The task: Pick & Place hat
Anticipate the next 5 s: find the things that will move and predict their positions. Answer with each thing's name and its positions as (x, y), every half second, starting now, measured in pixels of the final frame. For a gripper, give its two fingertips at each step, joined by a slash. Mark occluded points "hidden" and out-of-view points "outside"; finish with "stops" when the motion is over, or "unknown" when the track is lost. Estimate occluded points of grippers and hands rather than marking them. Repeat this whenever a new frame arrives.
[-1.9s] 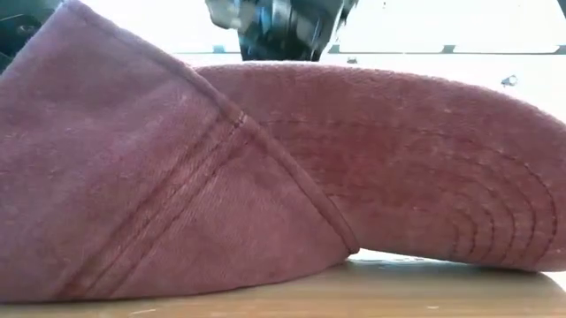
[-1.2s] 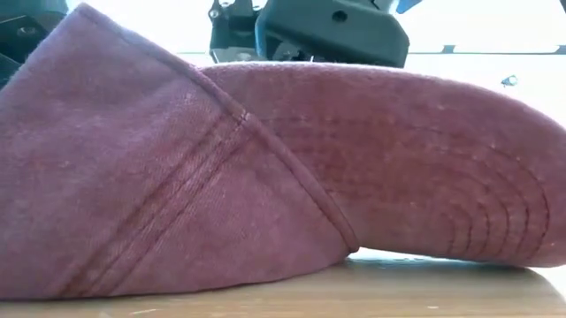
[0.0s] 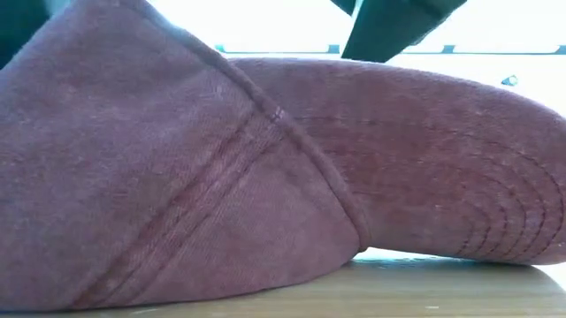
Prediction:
maroon baseball cap: (276, 168) (287, 190) (353, 196) (389, 194) (387, 187) (379, 167) (335, 146) (303, 119) (304, 80) (310, 51) (324, 58)
robot's left gripper: (193, 180)/(156, 170) (276, 226)/(277, 224) (368, 225)/(394, 230) (332, 256)/(350, 268) (339, 240)/(361, 242) (365, 193)/(394, 177) (328, 118)/(339, 98) (273, 52)/(271, 24) outside (191, 3)/outside (151, 6)/outside
robot's right gripper: (422, 12)/(356, 73) (435, 156)/(370, 167) (472, 218)/(421, 210) outside/(539, 170) outside/(548, 217) (528, 208)/(525, 207) (480, 182)/(479, 182) (407, 138)/(406, 138) (365, 82)/(365, 82) (323, 11)/(323, 12) (351, 52)/(351, 53)

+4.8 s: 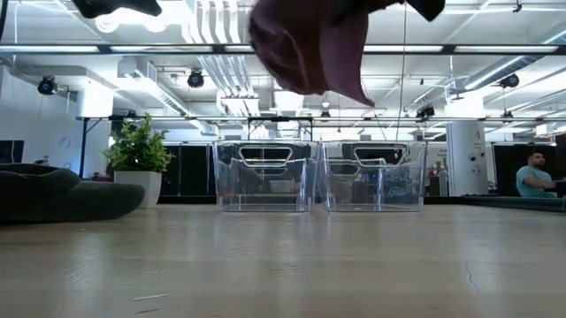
maroon baseball cap: (311, 40) (343, 86) (358, 132) (367, 129) (377, 114) (371, 110) (382, 143) (398, 147) (398, 150) stops
clear plastic bin: (373, 176) (373, 176) (373, 176) (373, 176) (373, 176) (373, 176) (375, 176) (394, 176) stops
robot's left gripper: (159, 16)/outside (160, 6)/outside (190, 26)/(203, 6) (196, 35)/(207, 16) (194, 44)/(205, 28) (194, 48)/(205, 33) (184, 64)/(192, 53) (184, 63)/(191, 55) (184, 63)/(191, 55) (182, 70)/(186, 62) (177, 81)/(181, 74)
robot's right gripper: (331, 28)/(332, 28) (361, 67)/(361, 68) (377, 103)/(377, 103) (364, 93)/(364, 94) (393, 83)/(393, 84) (384, 87)/(384, 87) (388, 115)/(389, 115) (394, 115)/(401, 115) (363, 93)/(381, 95) (413, 66)/(406, 68) (450, 90)/(446, 85)

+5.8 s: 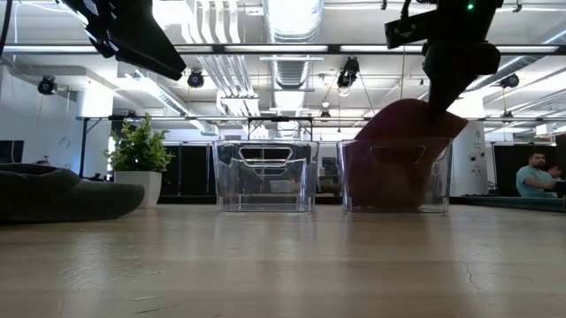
maroon baseball cap: (398, 154) (406, 142) (393, 154) stops
robot's left gripper: (179, 80)/(184, 73) (181, 79)/(186, 72) (180, 79)/(185, 72) (180, 80)/(183, 73) (81, 110)/(45, 99) outside outside outside outside (73, 268)/(46, 251) (29, 275)/outside
robot's right gripper: (434, 121)/(434, 121) (436, 94)/(437, 94) (399, 109)/(400, 109) (355, 80)/(367, 82) (331, 32)/(332, 46) outside/(294, 33) outside/(307, 59) outside/(259, 73) (182, 28)/(241, 103) (326, 126)/(390, 178) (265, 173)/(313, 222)

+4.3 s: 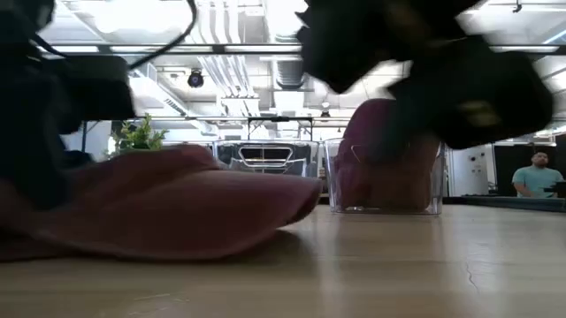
maroon baseball cap: (146, 205) (142, 211) (134, 192) (176, 161) (229, 128) (283, 95) (335, 123) (374, 144) (351, 132) (276, 110) (228, 110)
robot's left gripper: (67, 281)/(47, 269) (25, 280)/outside (56, 257)/(6, 235) (114, 156)/(80, 125) outside outside (101, 64)/(98, 28) (200, 155)/(211, 131) (293, 171)/(309, 132) (300, 72)/(311, 9) (282, 106)/(288, 51)
robot's right gripper: (306, 100)/(376, 162) (296, 166)/(350, 207) (228, 142)/(263, 188) (260, 96)/(261, 97) (307, 16)/(307, 16) (345, 66)/(345, 65) (405, 114)/(404, 114) (533, 186)/(531, 186) (466, 162)/(465, 162) (367, 83)/(366, 83) (312, 21)/(312, 20)

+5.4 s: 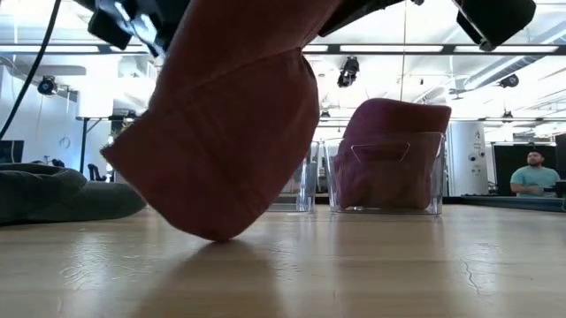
maroon baseball cap: (221, 110) (190, 53) (175, 53) (187, 78) (196, 85) (201, 66) (233, 50) (276, 44) (321, 43) (355, 61) (386, 103)
robot's left gripper: (289, 122)/(281, 75) (283, 82)/(266, 34) (263, 82)/(251, 33) (236, 4)/outside (166, 92)/(151, 65) (179, 47)/(169, 15) (170, 31)/(168, 8) (163, 45)/(161, 25) (160, 53)/(159, 35) (158, 67)/(158, 49) (162, 66)/(164, 49)
robot's right gripper: (315, 23)/(314, 22) (309, 12)/(305, 7) (291, 10)/(287, 5) (298, 31)/(293, 25) (299, 45)/(295, 39) (291, 35)/(288, 30) (304, 9)/(304, 4) (303, 19)/(304, 16) (333, 18)/(334, 16) (364, 38)/(364, 37) (410, 91)/(410, 90)

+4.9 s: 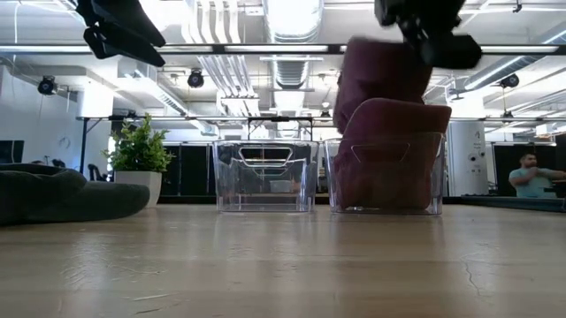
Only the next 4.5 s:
maroon baseball cap: (391, 156) (391, 156) (391, 156) (393, 159) (376, 159) stops
maroon baseball cap: (382, 95) (400, 133) (392, 146) (387, 155) (370, 155) stops
robot's left gripper: (161, 67)/(163, 50) (165, 63)/(167, 45) (167, 61)/(171, 42) (167, 61)/(171, 42) (167, 61)/(171, 42) (167, 61)/(172, 42) (167, 61)/(172, 42) (171, 56)/(176, 35) (162, 66)/(167, 43) (150, 80)/(150, 51)
robot's right gripper: (402, 76)/(401, 76) (421, 109)/(420, 109) (410, 116)/(410, 116) (414, 139)/(414, 139) (390, 132)/(389, 132) (387, 128)/(379, 123) (406, 114)/(391, 106) (430, 98)/(412, 89) (490, 109)/(481, 112) outside

